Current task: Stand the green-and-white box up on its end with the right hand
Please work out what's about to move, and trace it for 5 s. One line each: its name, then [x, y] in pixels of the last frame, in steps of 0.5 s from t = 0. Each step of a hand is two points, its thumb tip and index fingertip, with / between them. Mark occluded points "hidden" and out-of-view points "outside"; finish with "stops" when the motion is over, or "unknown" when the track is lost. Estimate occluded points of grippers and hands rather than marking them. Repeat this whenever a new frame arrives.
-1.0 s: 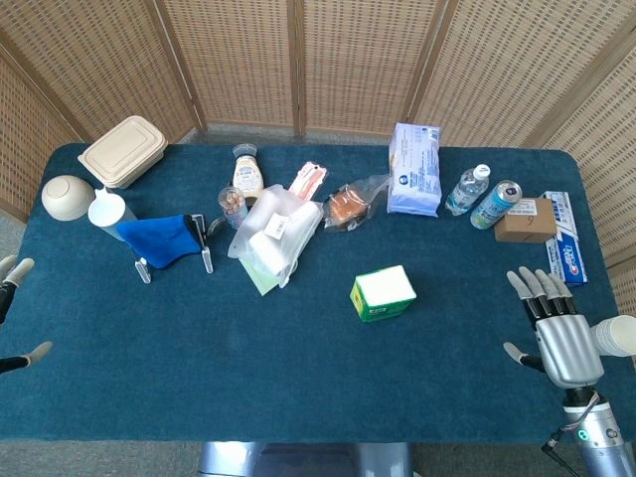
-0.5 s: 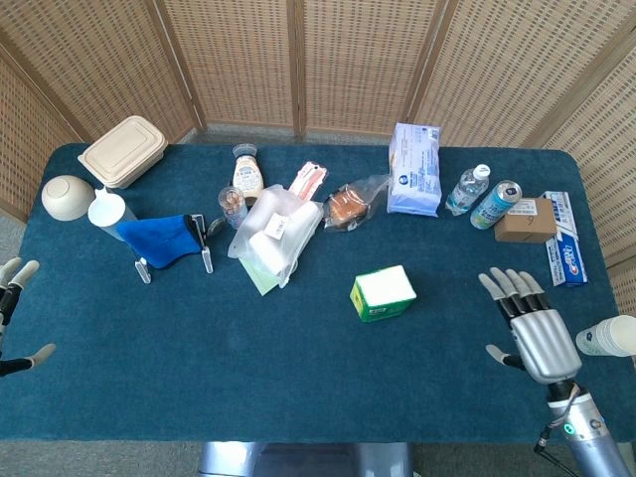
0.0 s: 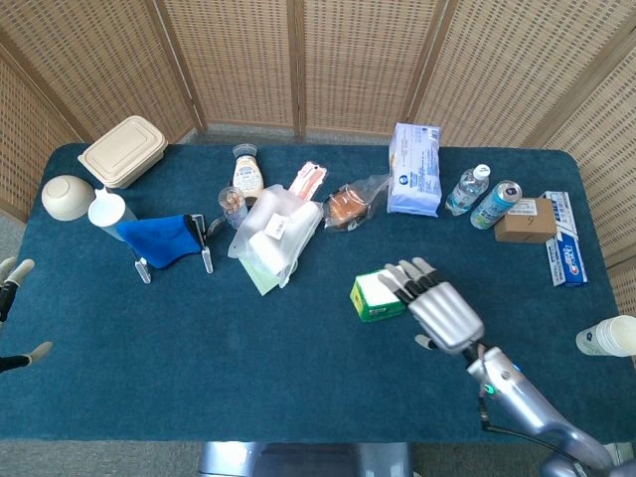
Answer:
green-and-white box: [383, 293] [383, 293] [381, 292] [368, 298] [380, 303] [397, 311] [403, 313] [403, 313] [403, 313] [401, 313] [393, 317]
right robot hand: [416, 338]/[380, 276] [389, 325]/[344, 269] [372, 313]/[343, 280] [370, 309]/[359, 290] [392, 308]/[390, 293] [418, 317]/[413, 300] [431, 330]/[408, 290] [417, 337]/[379, 297] [405, 340]/[356, 299] [391, 339]/[358, 312] [381, 336]/[361, 315]

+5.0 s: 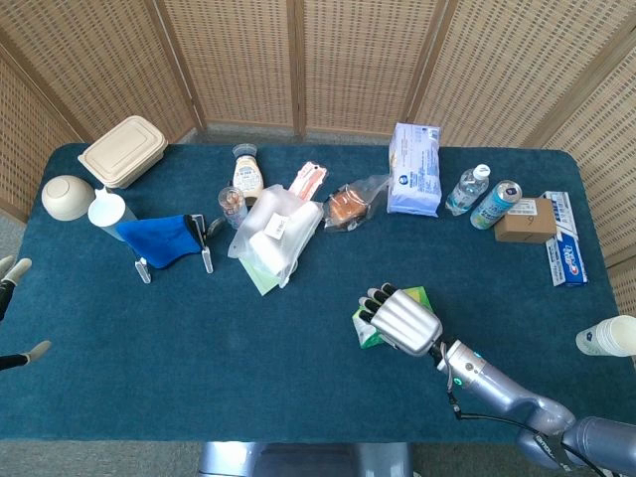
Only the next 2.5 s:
green-and-white box: [393, 317] [355, 322] [376, 317] [389, 323] [400, 325] [400, 325]
right robot hand: [381, 336]/[361, 315] [368, 320]/[365, 307] [389, 317]/[390, 307] [413, 326]/[395, 287] [426, 331]/[411, 277] [453, 313]/[451, 250]

